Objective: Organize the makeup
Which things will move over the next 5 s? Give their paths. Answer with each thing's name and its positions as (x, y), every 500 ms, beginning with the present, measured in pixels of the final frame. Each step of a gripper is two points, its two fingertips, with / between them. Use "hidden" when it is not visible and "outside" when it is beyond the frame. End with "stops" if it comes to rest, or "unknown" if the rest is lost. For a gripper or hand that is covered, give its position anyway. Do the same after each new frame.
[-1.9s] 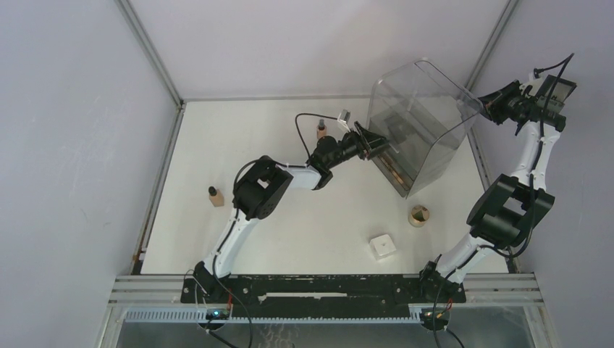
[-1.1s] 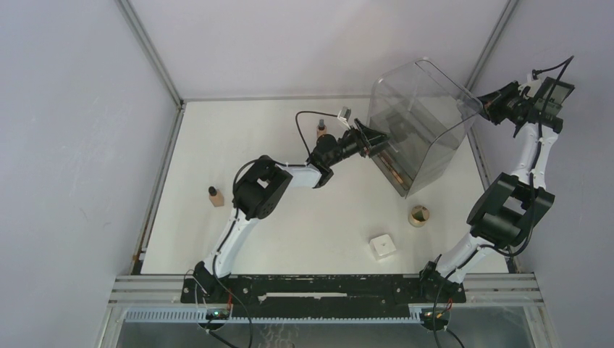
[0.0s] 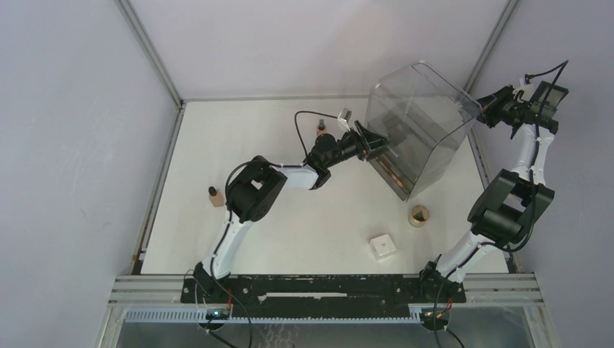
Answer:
clear acrylic makeup organizer: (418, 126) (420, 123) (417, 118) (417, 116) (417, 115) (416, 114) (411, 113) stops
robot's left gripper: (391, 146)/(394, 139) (394, 134)/(393, 131) (396, 124)/(392, 125) (397, 119)/(392, 120) (402, 101)/(398, 101) (412, 81)/(411, 82) (416, 77)/(419, 76) (417, 68)/(423, 66) stops
robot's right gripper: (460, 104)/(460, 104) (462, 105)/(462, 105) (458, 107)/(458, 107) (457, 107)/(457, 107) (454, 107)/(454, 107) (449, 110)/(449, 110) (441, 114)/(441, 114) (437, 113)/(437, 113) (477, 97)/(486, 108) (468, 96)/(487, 97) (450, 104)/(471, 99)

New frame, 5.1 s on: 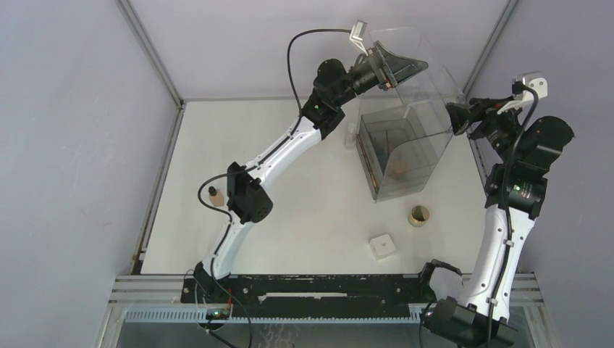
clear acrylic makeup organizer: (407, 113) (409, 114) (415, 114) (421, 111) (428, 103) stops
square foundation bottle with black cap: (216, 197) (216, 197) (216, 197) (216, 197) hidden (216, 197) (216, 197) (216, 197) (216, 197) (216, 197) (254, 193)
robot's left gripper: (420, 68)/(428, 65) (422, 70)/(430, 67) (426, 75)/(435, 75) (424, 73)/(434, 74) (409, 74)/(423, 80) (372, 94)/(390, 102) (296, 116)/(322, 116) (201, 170)/(229, 157) (200, 193)/(225, 184) (205, 197)/(221, 192) (226, 193)/(235, 191)
robot's right gripper: (448, 103)/(469, 98) (456, 100)/(477, 103) (468, 96)/(475, 99) (470, 100)/(470, 100) (470, 98)/(470, 98) (465, 86)/(469, 91) (495, 91)/(513, 114) (372, 136)/(397, 129) (330, 167)/(355, 158) stops

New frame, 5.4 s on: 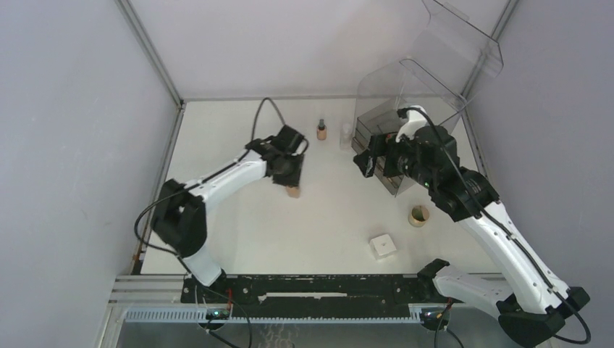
square foundation bottle with black cap: (293, 188) (326, 190) (326, 190) (326, 190) (326, 190) (325, 167) (363, 124) (389, 111) (393, 111) stops
robot's left gripper: (289, 184)/(297, 186) (322, 184)/(334, 188) (311, 167)/(337, 175) (232, 178)/(259, 172) (236, 184)/(262, 178) (237, 183)/(263, 178) (233, 183)/(259, 178) (227, 184)/(254, 178) (228, 185)/(254, 177) (228, 186)/(255, 178) (237, 177)/(262, 170)
robot's right gripper: (355, 158)/(382, 153) (368, 164)/(395, 162) (366, 165)/(393, 163) (328, 194)/(350, 181) (322, 195)/(338, 184) (326, 188)/(332, 183) (359, 114)/(368, 113) (392, 111)/(402, 112) (392, 110)/(401, 111) (390, 110)/(399, 112) (394, 113)/(403, 114)

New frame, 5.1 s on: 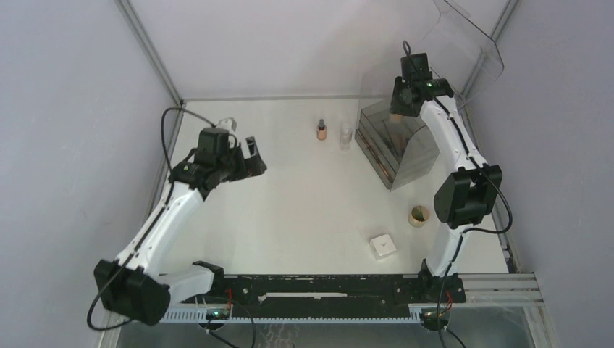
square foundation bottle with black cap: (397, 113) (392, 113) (399, 124) (407, 134) (406, 132) (400, 125) (400, 124) (394, 115) (391, 117) (387, 124) (389, 124)
robot's left gripper: (240, 172)/(265, 166) (314, 77)/(336, 84) (359, 86)/(377, 95) (381, 121)/(395, 131) (382, 124)/(397, 138) (349, 119)/(370, 134) (270, 127)/(297, 133) (265, 139)/(292, 145) stops
robot's right gripper: (394, 112)/(403, 113) (392, 111)/(402, 112) (401, 129)/(411, 131) (408, 132)/(418, 134) (423, 130)/(434, 132) (416, 124)/(427, 126) (397, 122)/(406, 124) (394, 113)/(403, 116) (390, 114)/(398, 117) (386, 122)/(395, 125) (387, 124)/(395, 126)

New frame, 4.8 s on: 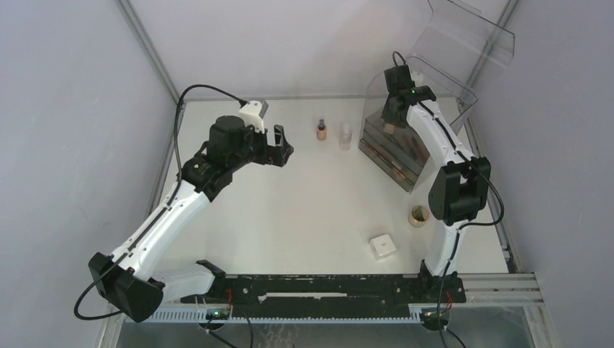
round foundation pump bottle: (321, 130) (321, 130) (321, 130) (321, 130) (321, 130) (321, 130) (315, 128) hidden hidden (405, 124) (401, 126)
robot's left gripper: (266, 142)/(292, 148) (266, 143)/(292, 149) (269, 145)/(295, 151) (239, 151)/(265, 147) (226, 165)/(252, 159) (224, 166)/(251, 160) (224, 167)/(251, 161) (227, 165)/(254, 159) stops
robot's right gripper: (388, 122)/(397, 124) (383, 123)/(397, 127) (380, 106)/(400, 111) (323, 145)/(342, 141) (309, 122)/(329, 120) (314, 132)/(330, 130) (312, 133)/(320, 132) (335, 117)/(345, 114) (407, 124)/(418, 125) (402, 122)/(412, 123) (398, 124)/(407, 125)

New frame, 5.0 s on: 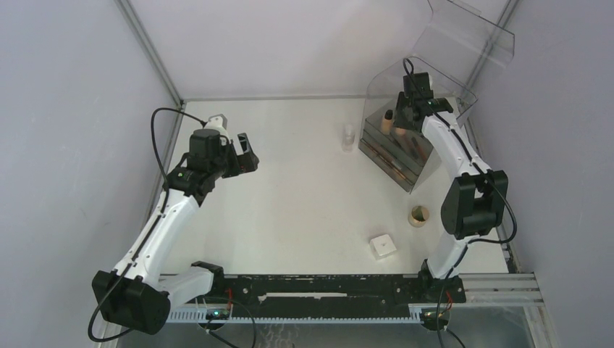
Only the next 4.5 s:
white square compact: (383, 246) (383, 246) (383, 246) (383, 246) (383, 246) (376, 235) (362, 176) (399, 128) (412, 131) (419, 136)
robot's right gripper: (398, 124)/(408, 126) (396, 124)/(408, 127) (393, 117)/(411, 120) (363, 187)/(387, 184) (364, 233)/(392, 233) (369, 247)/(388, 247) (352, 174)/(368, 175) (393, 121)/(411, 123) (408, 131)/(425, 136) (415, 130)/(431, 135)

